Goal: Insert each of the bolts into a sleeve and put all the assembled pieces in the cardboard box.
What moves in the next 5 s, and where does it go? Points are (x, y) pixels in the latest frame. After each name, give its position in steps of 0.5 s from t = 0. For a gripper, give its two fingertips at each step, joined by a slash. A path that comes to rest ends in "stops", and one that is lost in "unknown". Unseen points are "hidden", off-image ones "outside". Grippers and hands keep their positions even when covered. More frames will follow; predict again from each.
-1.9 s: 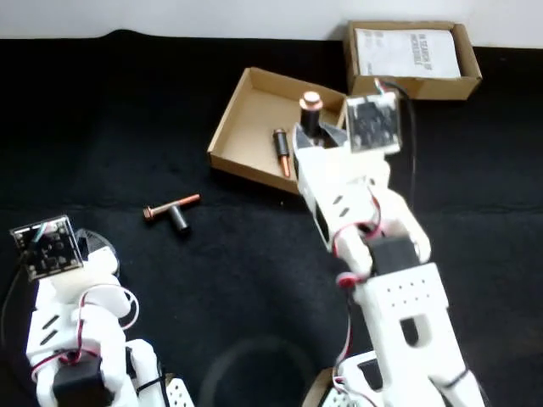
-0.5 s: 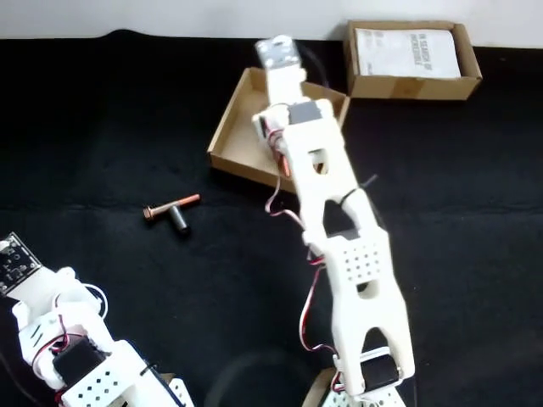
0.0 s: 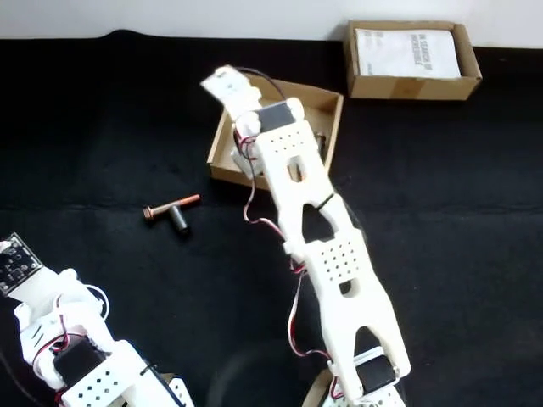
black sleeve: (179, 220) (179, 220) (179, 220) (179, 220) hidden hidden hidden hidden hidden hidden (265, 170)
left gripper: (21, 286)/(29, 280) (21, 286)/(29, 280) (21, 286)/(29, 280) (21, 286)/(29, 280) (21, 286)/(29, 280) (21, 286)/(29, 280) (21, 286)/(29, 280) (22, 286)/(29, 280) (23, 287)/(31, 281) (38, 287)/(46, 281) (73, 284)/(81, 281)
right gripper: (252, 174)/(264, 161) (232, 172)/(257, 155) (207, 187)/(232, 170) (195, 218)/(219, 199) (189, 236)/(211, 216) (176, 231)/(200, 212) (171, 227)/(192, 211) (173, 218)/(189, 205) (187, 178)/(205, 165) (211, 161)/(231, 149) (249, 179)/(270, 168)

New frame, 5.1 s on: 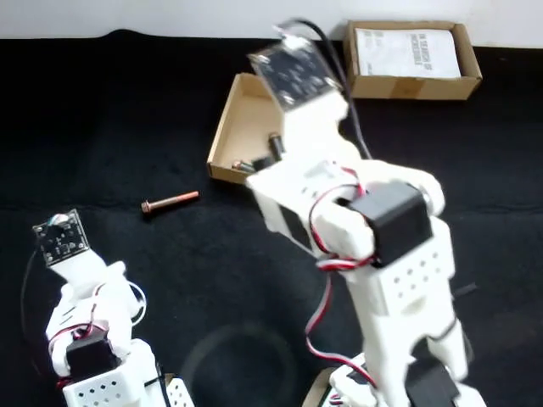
black sleeve: (265, 170) (284, 206) (303, 242) (316, 265) (318, 268) (319, 271) stops
copper bolt: (169, 202) (169, 202) (169, 202) (169, 202) (169, 202) (169, 202) (169, 202) (168, 205) (166, 212) (176, 217) (187, 221)
left gripper: (80, 284)/(88, 281) (93, 264)/(107, 261) (106, 244)/(127, 242) (124, 223)/(151, 219) (148, 200)/(182, 192) (145, 199)/(196, 178) (142, 201)/(185, 184) (149, 207)/(182, 199) (154, 207)/(177, 209) (165, 207)/(196, 212) (176, 208)/(214, 214)
right gripper: (257, 183)/(278, 172) (276, 217)/(297, 208) (295, 252)/(315, 245) (307, 273)/(327, 267) (310, 276)/(329, 270) (310, 278)/(330, 273) stops

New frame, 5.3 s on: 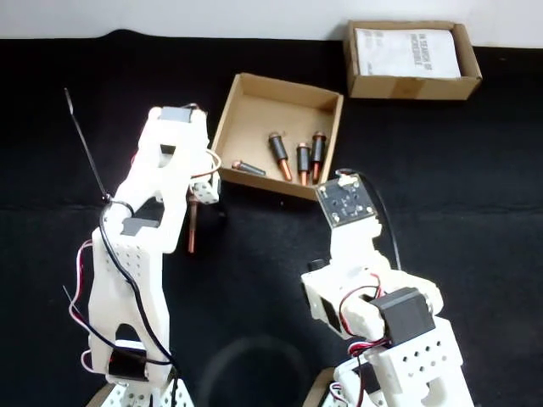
black sleeve: (318, 273) (325, 266) (324, 263) (321, 253) (309, 222) (278, 206) (260, 198) (257, 198) (259, 206) stops
copper bolt: (193, 224) (195, 223) (199, 217) (181, 191) (163, 150) (175, 167) hidden (221, 121) (243, 141) (259, 162) (254, 165)
left gripper: (183, 208)/(225, 215) (186, 207)/(223, 214) (193, 200)/(208, 202) (173, 172)/(188, 174) (154, 131)/(169, 131) (164, 139)/(181, 141) (194, 119)/(210, 122) (210, 106)/(227, 110) (233, 122)/(253, 129) (248, 141)/(270, 149) (243, 143)/(265, 152)
right gripper: (309, 281)/(329, 275) (316, 273)/(336, 267) (315, 270)/(335, 265) (311, 259)/(332, 254) (296, 225)/(319, 220) (266, 207)/(288, 201) (247, 200)/(270, 192) (244, 199)/(267, 192) (246, 205)/(268, 199) stops

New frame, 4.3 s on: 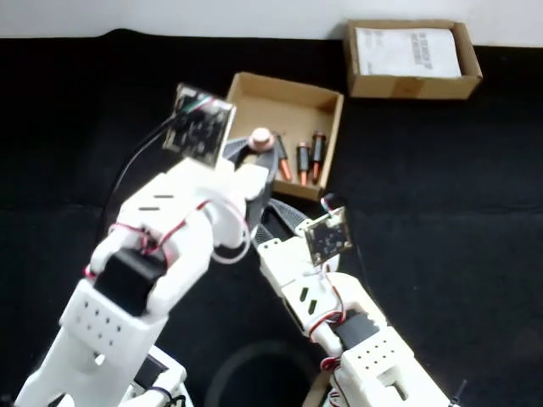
black sleeve: (259, 206) (259, 206) (259, 206) (269, 203) (266, 204) (262, 208) (260, 211) (261, 206) (281, 201) (300, 196) (319, 192)
copper bolt: (260, 161) (256, 164) (251, 166) (249, 171) (250, 171) (251, 183) (249, 197) (232, 167) (227, 165) (223, 164) (218, 162)
left gripper: (249, 140)/(272, 148) (245, 142)/(267, 151) (241, 144)/(262, 153) (238, 151)/(260, 159) (239, 151)/(260, 159) (241, 162)/(263, 171) (238, 176)/(261, 185) (230, 188)/(262, 200) (227, 176)/(270, 187) (225, 164)/(277, 173) (222, 152)/(285, 159)
right gripper: (247, 205)/(269, 199) (247, 205)/(269, 199) (247, 205)/(268, 199) (256, 202)/(277, 196) (253, 203)/(273, 197) (250, 206)/(271, 200) (248, 209)/(269, 205) (250, 204)/(271, 199) (269, 199)/(290, 194) (288, 193)/(309, 190) (306, 187)/(328, 185)

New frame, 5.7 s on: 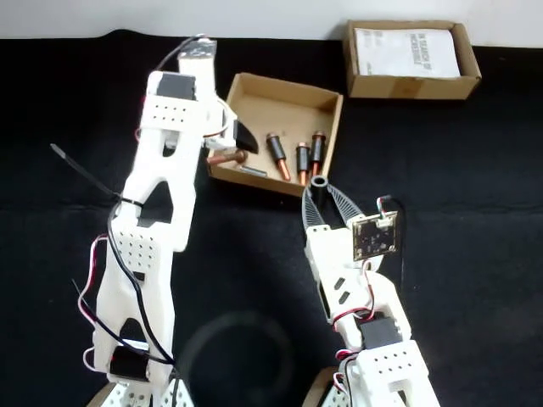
black sleeve: (319, 192) (324, 192) (328, 192) (331, 192) (332, 192) (332, 192) (332, 192) (332, 192) (333, 192) stops
left gripper: (200, 150)/(256, 153) (204, 146)/(251, 157) (209, 142)/(246, 162) (212, 143)/(239, 164) (214, 151)/(227, 162) (207, 142)/(221, 153) (201, 133)/(214, 143) (222, 148)/(255, 168) (230, 137)/(259, 159) (224, 148)/(245, 165) (226, 154)/(238, 168)
right gripper: (306, 187)/(328, 185) (311, 188)/(333, 186) (315, 189)/(337, 186) (318, 189)/(340, 187) (318, 189)/(340, 187) (318, 189)/(340, 187) (318, 189)/(340, 187) (318, 189)/(340, 187) (319, 189)/(341, 187) stops

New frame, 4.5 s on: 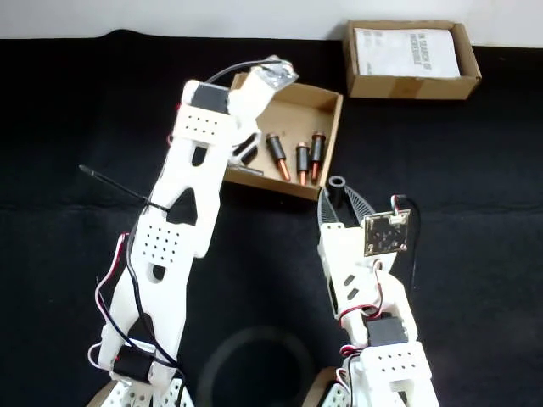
black sleeve: (336, 192) (336, 192) (335, 192) (335, 192) (325, 188) (307, 178) (295, 174) (290, 176) (288, 176) hidden hidden
copper bolt: hidden hidden hidden hidden hidden (179, 85) (190, 101) (238, 132) (250, 138) (264, 163) (274, 174)
left gripper: (224, 148)/(245, 165) (226, 154)/(238, 168) (212, 142)/(225, 152) (198, 130)/(212, 135) (183, 100)/(199, 104) (169, 68)/(190, 69) (185, 81)/(208, 83) (236, 117)/(254, 124) (248, 123)/(263, 130) (262, 148)/(277, 158) (272, 158)/(288, 170)
right gripper: (323, 188)/(345, 186) (323, 188)/(345, 186) (323, 188)/(345, 186) (322, 188)/(344, 186) (312, 185)/(334, 182) (294, 176)/(316, 171) (281, 173)/(304, 167) (277, 175)/(299, 168) (275, 176)/(298, 169) (275, 179)/(298, 173) (272, 184)/(294, 177)

